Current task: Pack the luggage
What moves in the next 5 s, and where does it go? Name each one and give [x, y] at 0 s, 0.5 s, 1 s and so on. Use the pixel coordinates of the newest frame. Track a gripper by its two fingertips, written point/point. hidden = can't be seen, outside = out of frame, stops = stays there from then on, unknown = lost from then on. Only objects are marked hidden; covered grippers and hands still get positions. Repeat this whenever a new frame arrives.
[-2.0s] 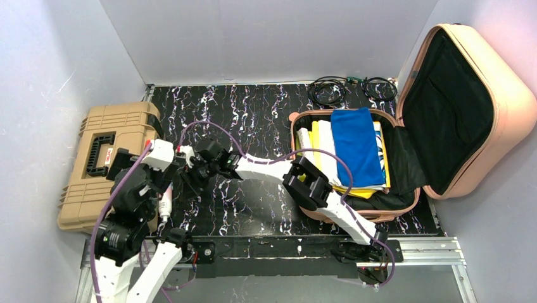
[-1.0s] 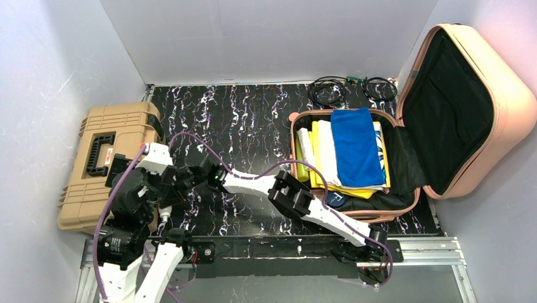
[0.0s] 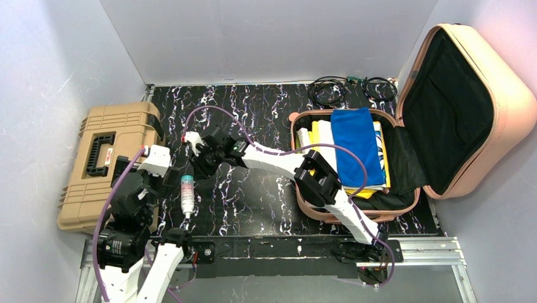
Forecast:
white spray bottle with teal base: [187, 195] [195, 197] [198, 198] [195, 198] [192, 198] hidden [195, 177] [187, 176] [177, 172] [171, 167] [173, 158]
robot's left gripper: [127, 165]/[161, 172] [129, 164]/[164, 171] [131, 165]/[166, 173] [132, 166]/[167, 173] [131, 167]/[166, 174] [131, 168]/[166, 174] [137, 166]/[172, 173] [126, 167]/[162, 171] [124, 166]/[160, 169] [122, 170]/[158, 171] [119, 173]/[154, 172]
robot's right gripper: [194, 180]/[196, 176] [197, 200]/[208, 191] [193, 195]/[207, 187] [191, 176]/[201, 167] [178, 199]/[179, 196] [212, 201]/[212, 200] [208, 166]/[206, 144] [212, 184]/[203, 166] [186, 171]/[176, 150] [170, 156]/[171, 151] [167, 135]/[172, 126]

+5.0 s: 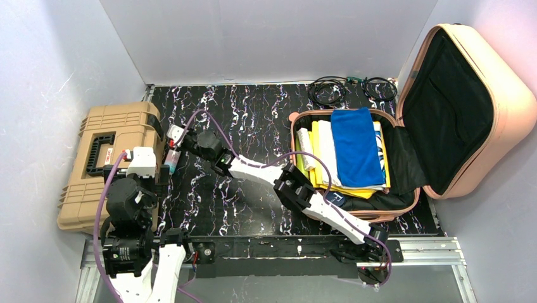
white spray bottle with teal base: [173, 157] [175, 157] [175, 157] [176, 157] [176, 157] [177, 157] [187, 158] [205, 160] [218, 161] [225, 162] [231, 164]
robot's left gripper: [119, 173]/[154, 172] [129, 154]/[156, 158] [159, 150]/[169, 152] [168, 148]/[177, 154] [171, 150]/[172, 151] [164, 153]/[165, 153] [172, 164]/[173, 164] [196, 165]/[197, 165] [209, 166]/[210, 166] [219, 170]/[220, 170] [225, 169]/[227, 169]
robot's right gripper: [167, 135]/[172, 126] [174, 146]/[176, 141] [236, 135]/[237, 134] [248, 120]/[249, 117] [253, 125]/[255, 121] [253, 131]/[255, 123] [251, 132]/[255, 124] [242, 150]/[251, 146] [232, 163]/[242, 162] [226, 161]/[237, 161] [225, 161]/[234, 162]

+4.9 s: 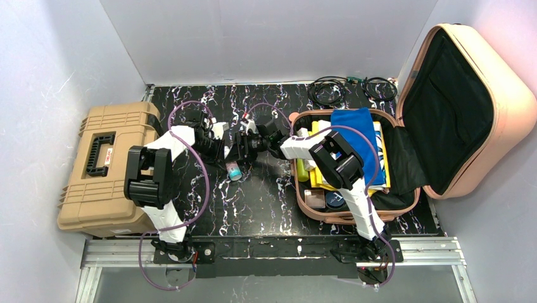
white spray bottle with teal base: [231, 164] [231, 166] [231, 168] [233, 170] [250, 141] [290, 124] [307, 136] [308, 143] [309, 145] [308, 147] [305, 149]
robot's left gripper: [225, 168]/[226, 168] [222, 171]/[223, 171] [221, 170]/[223, 170] [224, 171]/[225, 171] [205, 165]/[225, 167] [197, 157]/[218, 163] stops
robot's right gripper: [225, 161]/[234, 161] [226, 166]/[233, 166] [226, 169]/[233, 169] [225, 171]/[229, 171] [232, 154]/[237, 154] [291, 108]/[297, 108] [299, 141]/[306, 142] [299, 144]/[306, 145] [301, 146]/[308, 147] [300, 144]/[308, 145] [302, 136]/[307, 136]

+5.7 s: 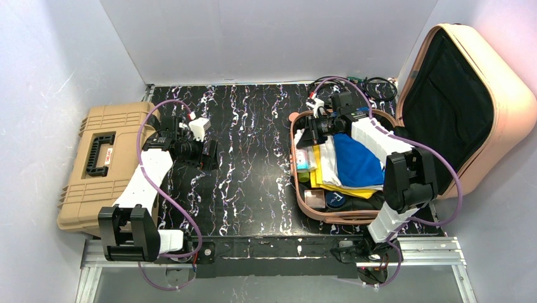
robot's left gripper: [198, 161]/[218, 167] [198, 161]/[218, 167] [198, 161]/[218, 167] [217, 135]/[235, 151] [267, 96]/[277, 120] [270, 107]/[282, 127] [244, 113]/[258, 133] [236, 116]/[252, 135] stops
robot's right gripper: [297, 146]/[297, 146] [297, 138]/[297, 137] [295, 143]/[296, 143] [303, 105]/[318, 89] [352, 75]/[381, 57] [427, 40]/[460, 26] [451, 50]/[469, 37] [472, 59]/[492, 45] [459, 63]/[479, 49] [463, 61]/[474, 53] [470, 55]/[470, 55]

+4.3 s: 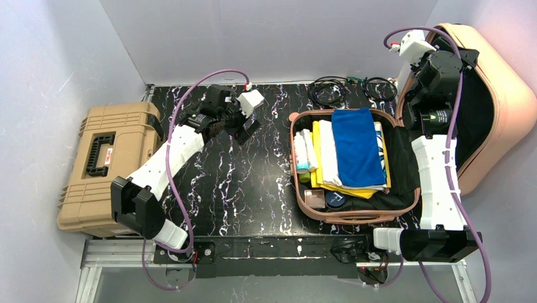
pink hard-shell suitcase: [412, 136] [412, 136] [403, 136] [378, 141] [365, 144] [360, 144] [356, 143] [352, 142] [347, 142] [343, 141] [339, 140]
robot's left gripper: [235, 115]/[251, 134] [235, 116]/[251, 135] [234, 116]/[251, 135] [236, 119]/[253, 137] [241, 124]/[257, 141] [247, 131]/[263, 145] [255, 136]/[270, 149] [262, 141]/[277, 152] [258, 140]/[274, 151] [228, 137]/[246, 145] [238, 129]/[255, 138]
robot's right gripper: [462, 62]/[476, 52] [466, 59]/[471, 55] [442, 52]/[442, 52] [360, 74]/[360, 74] [302, 125]/[306, 117] [312, 101]/[318, 92] [435, 110]/[438, 109] [431, 131]/[432, 130] [398, 113]/[399, 112] [320, 88]/[321, 87] [372, 99]/[392, 84]

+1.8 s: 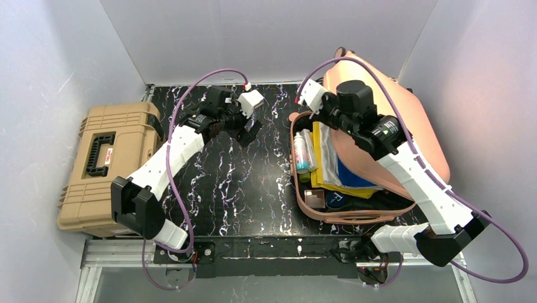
pink hard-shell suitcase: [367, 145] [362, 144] [358, 143] [354, 143] [349, 142] [345, 141] [341, 140] [336, 140] [332, 139] [328, 138] [323, 137]
robot's left gripper: [239, 119]/[255, 137] [243, 129]/[260, 145] [251, 134]/[267, 147] [260, 137]/[276, 149] [262, 141]/[278, 152] [236, 139]/[254, 148] [231, 135]/[249, 143] [250, 130]/[265, 140] [258, 150]/[273, 162] [262, 142]/[280, 152] [252, 117]/[273, 122]
robot's right gripper: [323, 106]/[323, 106] [286, 137]/[292, 117] [383, 91]/[386, 89] [445, 127]/[447, 126] [412, 131]/[413, 131] [343, 89]/[344, 88] [333, 92]/[342, 84] [413, 145]/[436, 132] [421, 172]/[439, 159] [414, 184]/[423, 166] [379, 190]/[382, 172]

